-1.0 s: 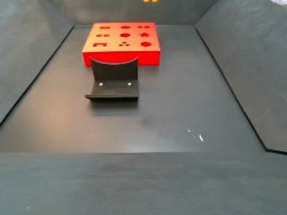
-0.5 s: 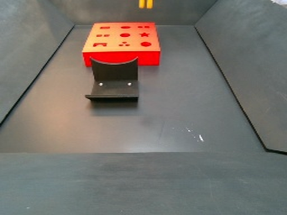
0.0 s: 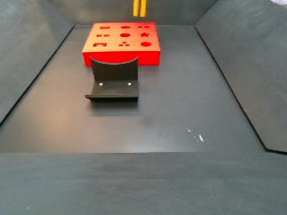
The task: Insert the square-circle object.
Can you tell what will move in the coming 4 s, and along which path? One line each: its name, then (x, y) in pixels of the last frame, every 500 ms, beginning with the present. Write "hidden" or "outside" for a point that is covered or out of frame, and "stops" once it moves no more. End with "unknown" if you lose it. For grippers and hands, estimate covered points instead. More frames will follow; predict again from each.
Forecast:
yellow two-pronged peg: (140, 8) (140, 10) (142, 11) (143, 12) (143, 12) (143, 12) (143, 12) stops

